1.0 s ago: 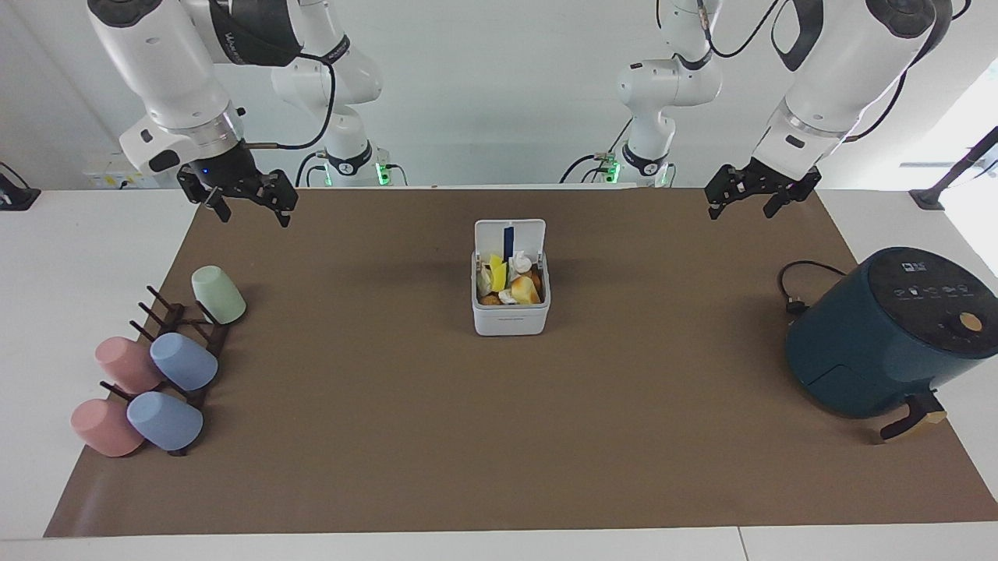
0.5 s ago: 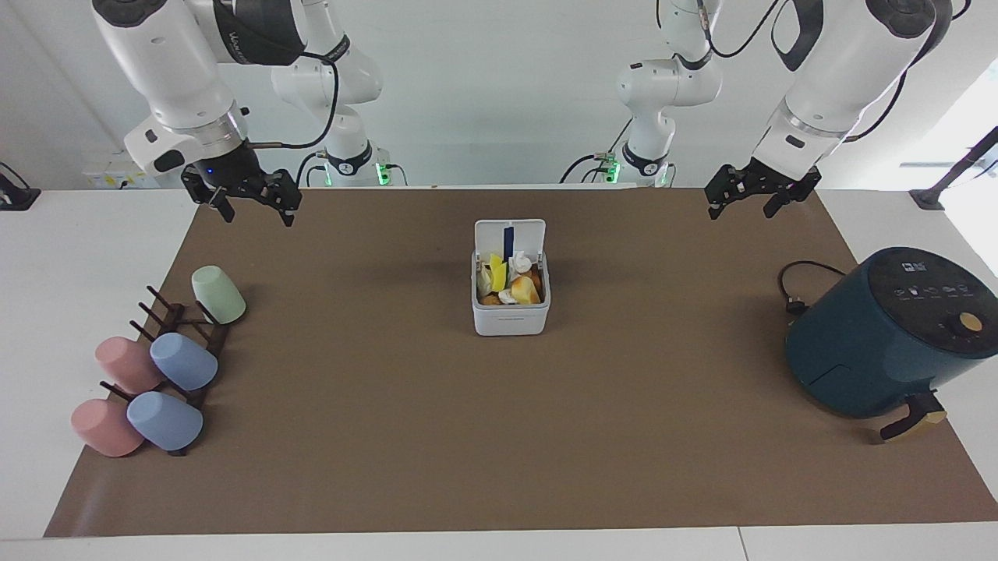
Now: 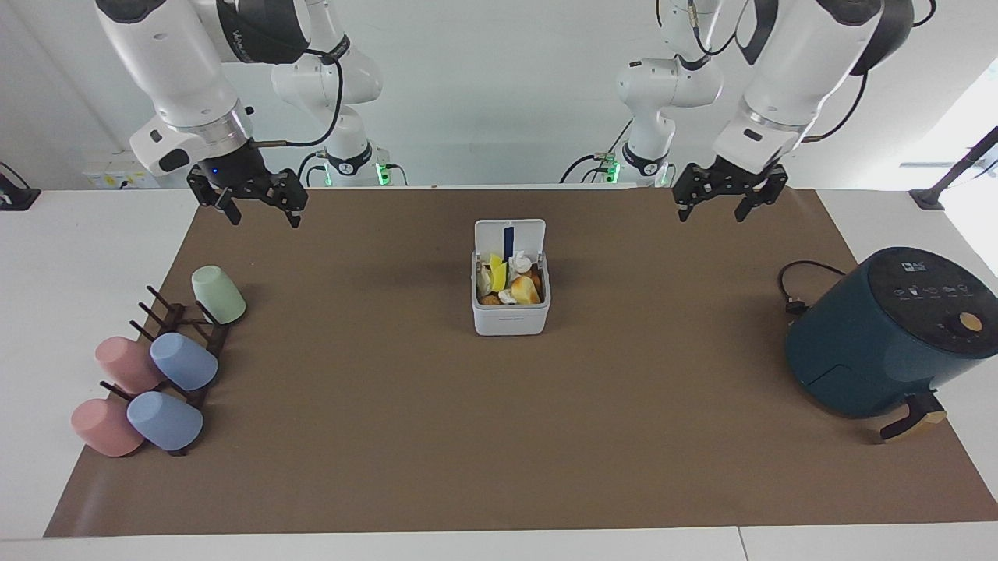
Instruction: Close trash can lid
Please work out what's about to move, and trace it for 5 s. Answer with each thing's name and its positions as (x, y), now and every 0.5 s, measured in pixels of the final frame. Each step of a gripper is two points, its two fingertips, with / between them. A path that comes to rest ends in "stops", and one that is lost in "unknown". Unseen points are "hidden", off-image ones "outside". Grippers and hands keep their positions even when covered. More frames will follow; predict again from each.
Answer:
white trash can lid: (510, 238) (510, 238) (510, 238) (510, 241) (510, 251) (510, 257) (510, 266) (510, 276) stops
robot's left gripper: (663, 218)/(713, 218) (551, 199)/(556, 200) (520, 207)/(520, 207) (515, 225)/(515, 225) (528, 246)/(528, 246) (520, 265)/(520, 265) (517, 276)/(517, 277) (517, 294)/(518, 294) (516, 299)/(517, 299) (516, 299)/(517, 299) (533, 287)/(533, 287)

